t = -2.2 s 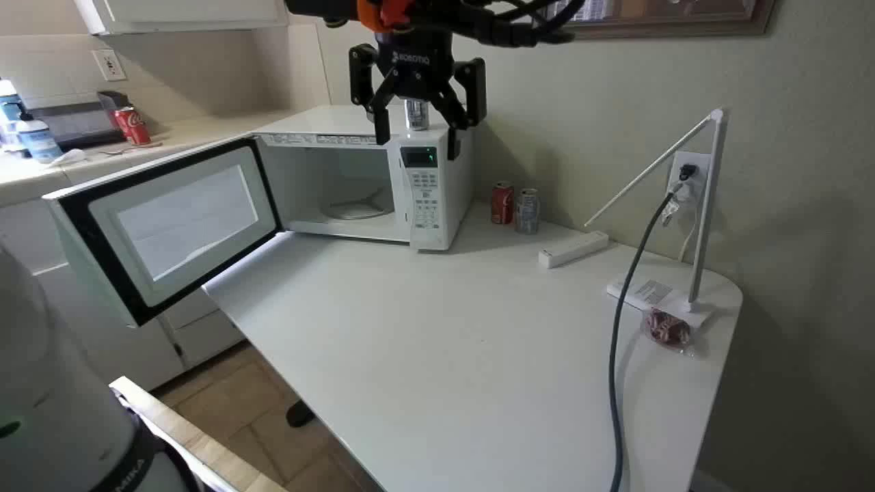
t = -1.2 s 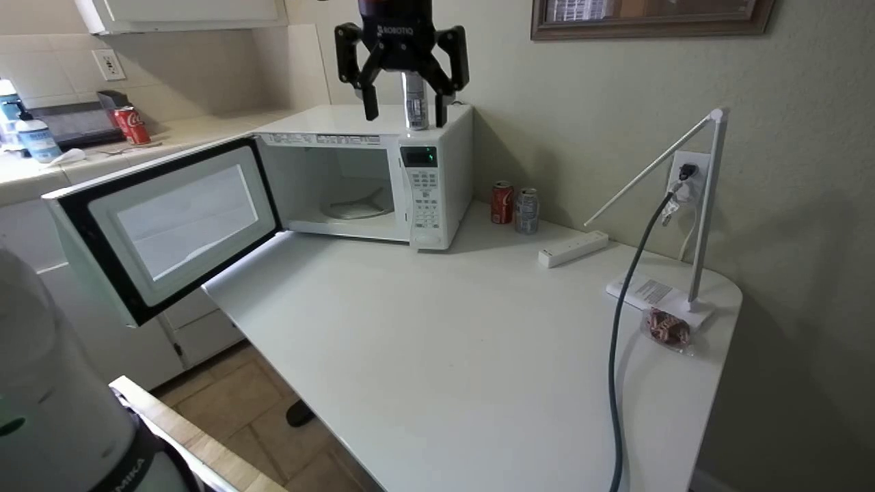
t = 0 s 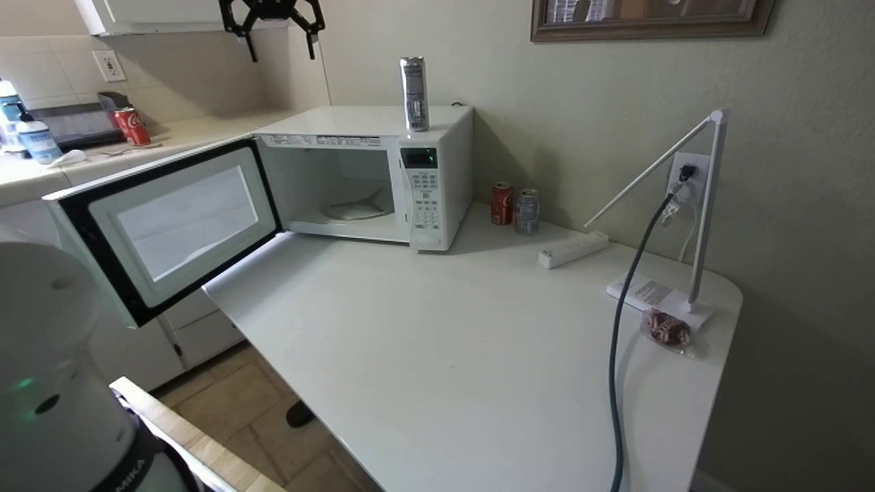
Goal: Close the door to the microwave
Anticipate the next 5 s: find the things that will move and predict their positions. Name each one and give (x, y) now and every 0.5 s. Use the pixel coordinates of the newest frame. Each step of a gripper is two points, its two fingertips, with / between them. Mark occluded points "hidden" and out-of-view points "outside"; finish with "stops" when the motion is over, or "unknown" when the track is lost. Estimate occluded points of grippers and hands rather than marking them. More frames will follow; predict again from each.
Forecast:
gripper: (313, 58)/(260, 61) (298, 69)/(247, 70) (242, 94)/(194, 90) (190, 101)/(141, 88) (169, 107)/(122, 90) (172, 108)/(122, 92) (124, 116)/(62, 105) (113, 124)/(52, 128) (134, 130)/(81, 143) (141, 127)/(93, 143) (148, 141)/(107, 161)

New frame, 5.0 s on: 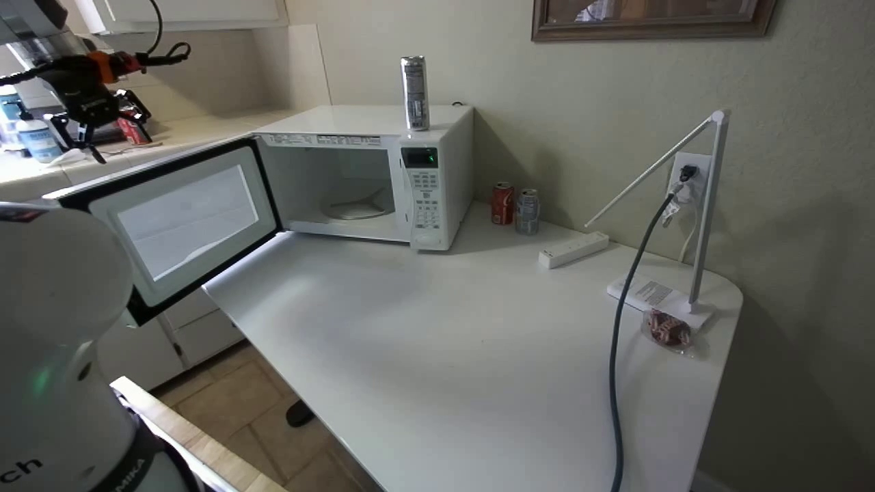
white microwave door: (175, 223) (177, 224) (182, 225) (192, 226) (203, 227) (216, 227) (217, 227) (217, 227) (228, 226) (247, 224) (266, 222)
gripper: (148, 141)/(107, 161) (131, 168)/(86, 183) (113, 193)/(94, 198) (87, 208)/(87, 208) (105, 225)/(104, 225) (128, 231)/(127, 231) (141, 227)/(141, 228) (132, 226)/(132, 226) (140, 214)/(140, 214) (182, 209)/(182, 209) (240, 210)/(240, 211)

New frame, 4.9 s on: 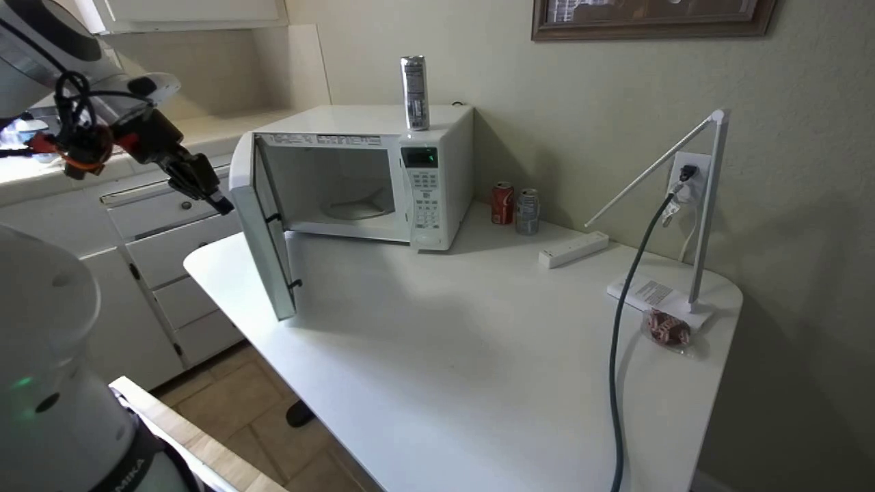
white microwave door: (264, 223) (281, 220) (295, 217) (301, 214) (313, 210) (318, 206) (317, 207) (316, 208) (314, 209) (307, 211) (306, 212)
gripper: (233, 211)/(233, 211) (276, 200)/(276, 201) (282, 199)/(282, 199) (302, 187)/(302, 187) (334, 164)/(334, 164) (355, 152)/(354, 152) (363, 148)/(363, 148) (359, 122)/(359, 122) (299, 117)/(299, 117) (251, 144)/(250, 144) (285, 192)/(285, 192)

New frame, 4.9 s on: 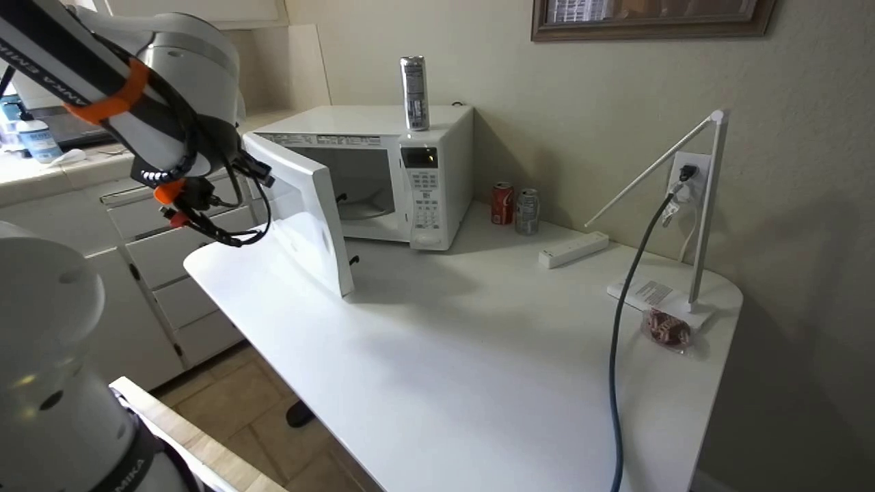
white microwave door: (304, 213) (314, 209) (317, 207) (320, 205) (325, 201) (328, 198) stops
gripper: (270, 183)/(270, 183) (323, 192)/(323, 192) (337, 184)/(337, 184) (354, 177)/(354, 177) (351, 162)/(350, 162) (353, 163)/(353, 163) (354, 162)/(354, 162) (353, 148)/(353, 148) (355, 153)/(355, 153) (357, 157)/(357, 157) (362, 155)/(362, 155)

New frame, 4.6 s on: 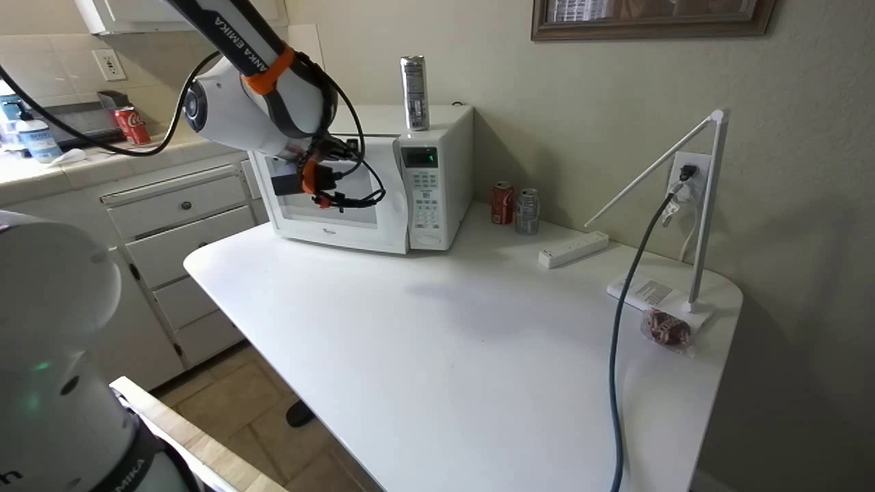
gripper: (359, 158)/(359, 158) (362, 154)/(362, 155) (362, 154)/(362, 154) (364, 152)/(364, 152) (366, 151)/(366, 151) (370, 148)/(370, 148) (366, 154)/(366, 154) (333, 171)/(333, 171) (334, 251)/(331, 251) (352, 309)/(323, 304) (376, 297)/(330, 289)

